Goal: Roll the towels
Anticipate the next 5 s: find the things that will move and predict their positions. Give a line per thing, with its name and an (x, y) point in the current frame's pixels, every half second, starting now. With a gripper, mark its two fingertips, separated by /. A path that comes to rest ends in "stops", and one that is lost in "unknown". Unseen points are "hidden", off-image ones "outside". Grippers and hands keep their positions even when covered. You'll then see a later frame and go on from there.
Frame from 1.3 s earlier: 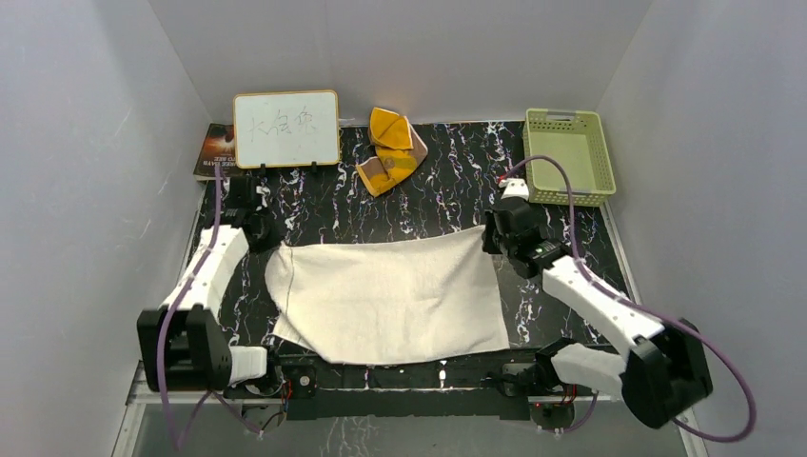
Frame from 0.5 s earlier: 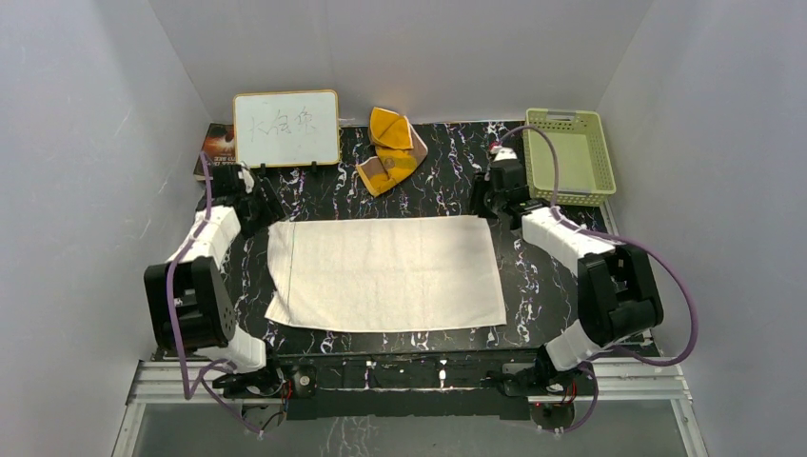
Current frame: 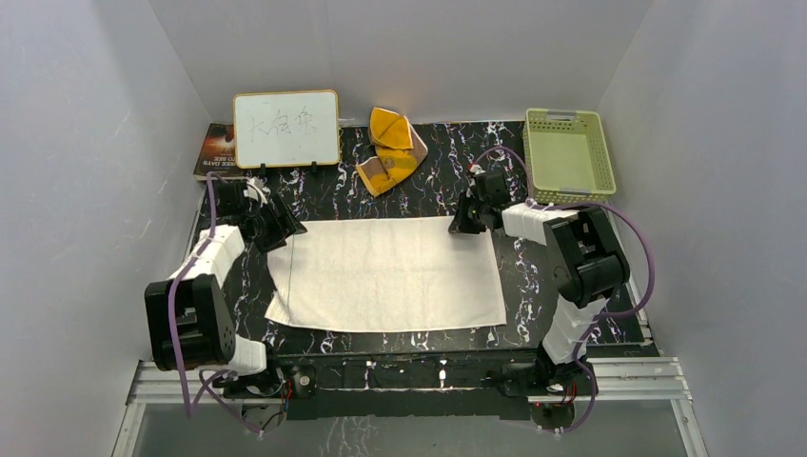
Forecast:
white towel: (386, 274) (384, 265) (383, 257) (382, 250) (382, 250) (382, 250) (382, 250) (382, 250) (382, 249) (383, 239) (392, 229)
robot's left gripper: (285, 242)/(304, 229) (291, 231)/(301, 223) (290, 212)/(302, 203) (271, 201)/(283, 196) (261, 203)/(274, 200) (274, 205)/(290, 203) (274, 203)/(291, 201) (276, 203)/(280, 203) (278, 203)/(279, 203) (275, 176)/(276, 176) (276, 190)/(277, 190)
robot's right gripper: (449, 228)/(451, 229) (456, 213)/(458, 213) (463, 200)/(465, 200) (467, 185)/(481, 188) (485, 194)/(501, 195) (487, 195)/(504, 197) (482, 202)/(498, 202) (482, 202)/(494, 202) (483, 201)/(485, 201) (481, 177)/(483, 177) (509, 174)/(511, 175)

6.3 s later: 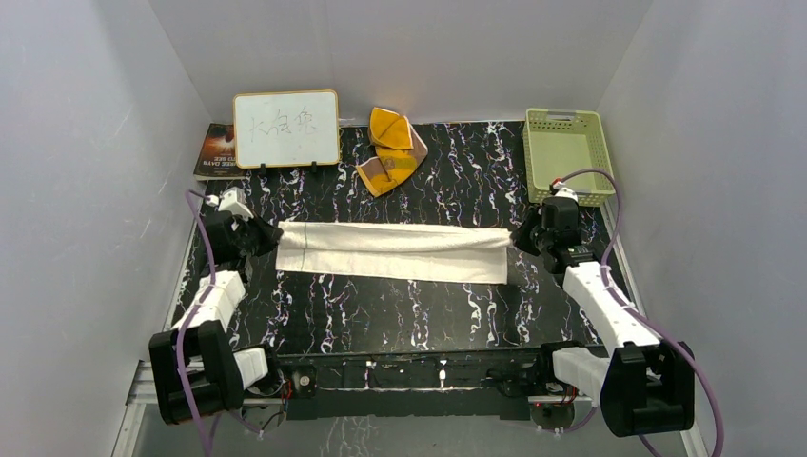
robot's left gripper: (279, 230)/(280, 229) (271, 238)/(283, 230) (277, 235)/(293, 222) (277, 251)/(294, 238) (282, 235)/(294, 229) (292, 225)/(293, 224) (297, 217)/(298, 215) (298, 233)/(305, 222) (278, 240)/(289, 230) (274, 260)/(286, 246) (286, 288)/(297, 271)
robot's right gripper: (514, 235)/(516, 236) (509, 236)/(530, 246) (487, 223)/(512, 230) (474, 238)/(500, 242) (471, 242)/(497, 245) (470, 244)/(495, 246) (469, 246)/(495, 247) (461, 249)/(487, 249) (460, 249)/(486, 248) (444, 249)/(470, 245) (442, 253)/(468, 247)

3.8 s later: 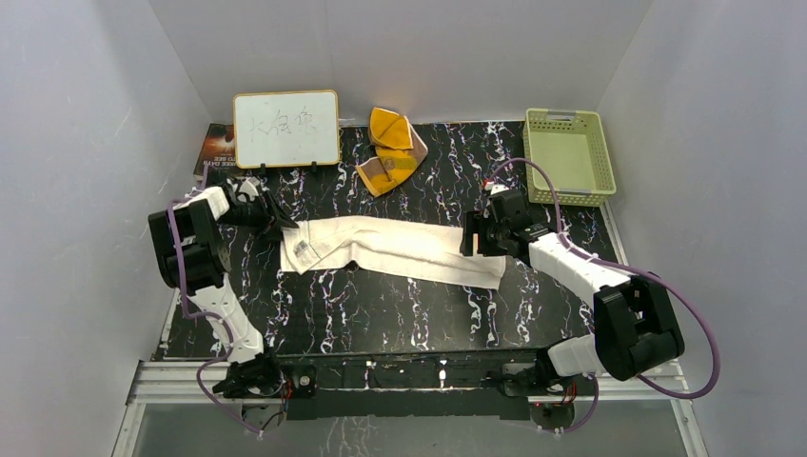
robot's left gripper: (288, 237)/(297, 227) (266, 230)/(278, 218) (287, 289)/(298, 272) (284, 285)/(292, 270) (291, 284)/(298, 272) (291, 281)/(293, 278) (286, 273)/(287, 272) (263, 254)/(264, 253) (262, 263)/(263, 262) (255, 243)/(269, 229) (291, 239)/(291, 238)
robot's right gripper: (461, 249)/(487, 248) (445, 247)/(471, 243) (443, 252)/(469, 247) (442, 253)/(468, 247) (442, 255)/(468, 250) (442, 256)/(468, 250) (442, 256)/(468, 250) (443, 256)/(469, 250) (447, 251)/(475, 245) (442, 252)/(470, 247) (447, 243)/(449, 243)

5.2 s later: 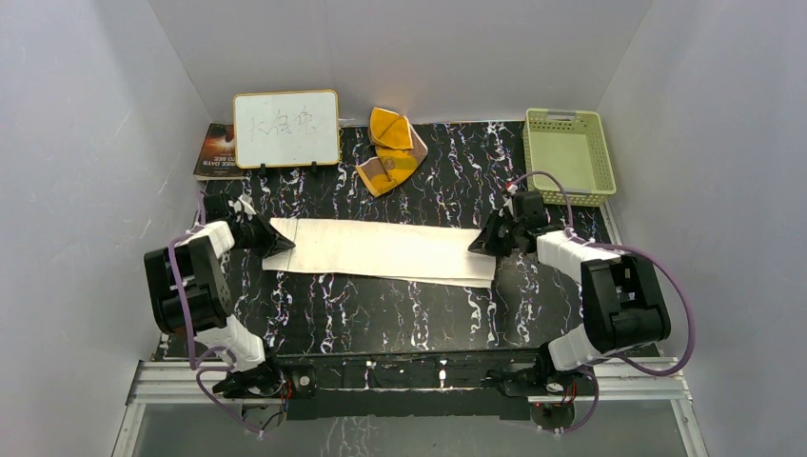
white towel: (380, 250) (380, 247) (380, 244) (380, 244) (378, 245) (379, 244) (380, 243) (385, 240) (382, 242) (338, 247) (333, 241)
robot's left gripper: (292, 245)/(293, 244) (287, 243)/(288, 243) (288, 252)/(288, 251) (268, 239)/(280, 227) (244, 253)/(258, 237) (258, 262)/(270, 248) (262, 257)/(273, 244) (271, 254)/(279, 245) (277, 255)/(278, 254) (222, 264)/(223, 263) (240, 214)/(241, 214)
robot's right gripper: (468, 247)/(469, 248) (480, 247)/(481, 248) (483, 228)/(485, 229) (495, 196)/(497, 197) (433, 219)/(435, 220) (469, 238)/(471, 239) (477, 231)/(478, 232) (479, 222)/(481, 223) (479, 222)/(481, 223) (463, 216)/(485, 223) (465, 224)/(489, 232)

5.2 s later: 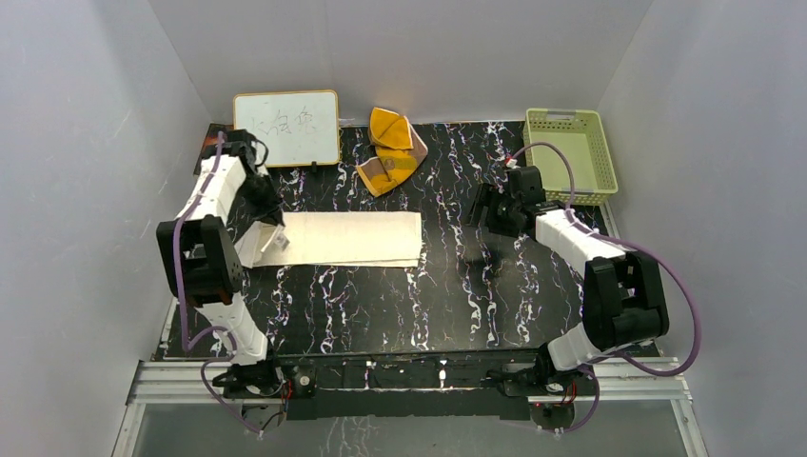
white towel: (332, 239) (344, 237) (355, 236) (352, 235) (343, 233) (330, 229) (327, 226) (337, 224) stops
robot's left gripper: (282, 225)/(283, 225) (334, 217)/(336, 217) (362, 199)/(364, 199) (338, 181)/(339, 181) (240, 212)/(241, 212) (199, 197)/(200, 197) (229, 209)/(231, 208) (226, 225)/(236, 222) (237, 241)/(252, 230) (241, 239)/(249, 233) (234, 222)/(235, 221)
robot's right gripper: (465, 222)/(489, 229) (463, 222)/(489, 229) (462, 223)/(488, 230) (451, 229)/(477, 233) (393, 242)/(417, 238) (391, 248)/(414, 246) (424, 221)/(446, 224) (426, 218)/(450, 222) (427, 220)/(452, 224) stops

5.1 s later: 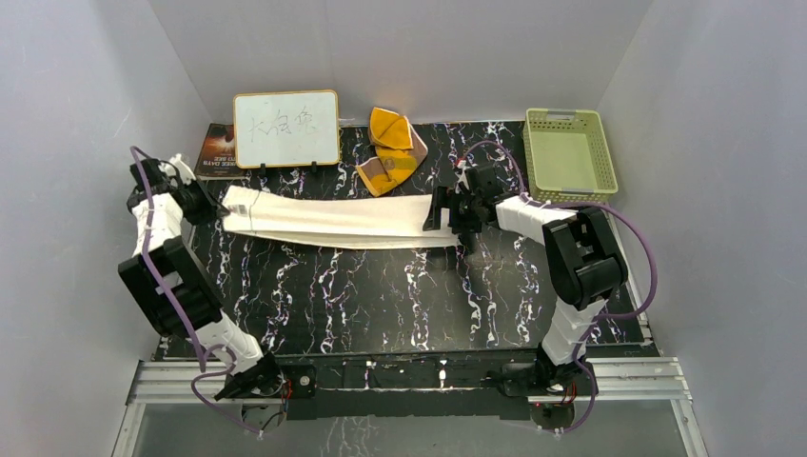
white towel: (340, 221) (298, 225) (292, 226) (291, 228) (308, 232) (350, 236) (379, 238) (391, 238) (417, 240) stops
robot's left gripper: (225, 212)/(226, 211) (174, 199)/(176, 198) (185, 211)/(187, 211) (186, 212)/(188, 211) (195, 209)/(198, 208) (240, 223)/(247, 217) (258, 238)/(270, 231) (270, 247)/(285, 237) (293, 248)/(300, 238) (308, 252)/(313, 241) (315, 251)/(321, 242)
robot's right gripper: (424, 227)/(452, 231) (418, 227)/(449, 228) (394, 231)/(423, 227) (374, 231)/(376, 231) (417, 239)/(418, 240) (471, 238)/(473, 239) (480, 241)/(482, 241) (496, 240)/(498, 241) (521, 242)/(523, 243) (517, 237)/(519, 239) (513, 237)/(515, 239)

